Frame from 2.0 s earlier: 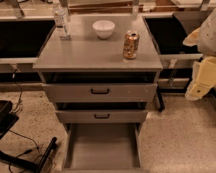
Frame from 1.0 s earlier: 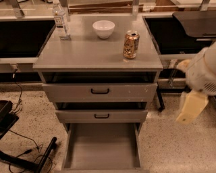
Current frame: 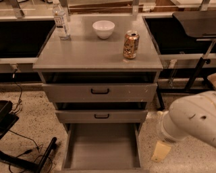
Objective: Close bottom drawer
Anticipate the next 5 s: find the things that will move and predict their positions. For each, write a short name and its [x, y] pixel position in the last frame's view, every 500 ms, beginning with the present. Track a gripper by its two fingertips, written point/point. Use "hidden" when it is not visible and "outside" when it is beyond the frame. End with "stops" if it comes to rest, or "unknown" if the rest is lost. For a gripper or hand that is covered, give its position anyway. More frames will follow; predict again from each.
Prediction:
robot gripper with yellow fingers: [158, 113]/[154, 160] [158, 117]/[152, 164] [156, 120]/[150, 167] [149, 135]/[145, 171] [146, 144]/[142, 172] [144, 149]/[140, 172] [143, 151]/[139, 172] [143, 162]/[139, 172] [141, 172]/[138, 172] [139, 172]/[136, 172] [135, 172]/[133, 172]

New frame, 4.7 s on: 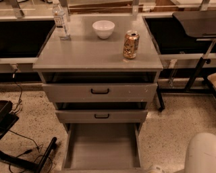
grey drawer with black handle: [103, 150] [103, 150] [103, 150] [103, 149] [103, 148] [103, 146] [103, 144] [103, 142] [102, 140] [102, 138] [102, 136]
robot gripper with yellow fingers: [138, 172]/[136, 172] [134, 172]/[132, 172] [130, 172]/[129, 172] [127, 172]/[126, 172] [125, 172]/[124, 172] [121, 172]/[121, 172] [120, 170]/[120, 172] [119, 168]/[119, 170] [118, 165]/[118, 168] [118, 162]/[118, 165] [117, 159]/[117, 161]

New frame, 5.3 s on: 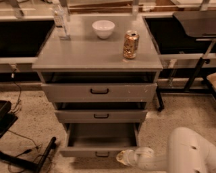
grey drawer with black handle: [102, 134] [102, 132] [103, 129] [103, 127] [103, 125] [103, 124] [103, 123] stops
robot gripper with yellow fingers: [117, 156]/[117, 159] [117, 152]/[117, 154] [117, 148]/[117, 150] [117, 144]/[117, 147] [118, 141]/[117, 148] [119, 138]/[117, 149] [121, 134]/[117, 156] [122, 134]/[118, 155] [121, 139]/[119, 151] [123, 143]/[122, 150] [130, 146]/[129, 152]

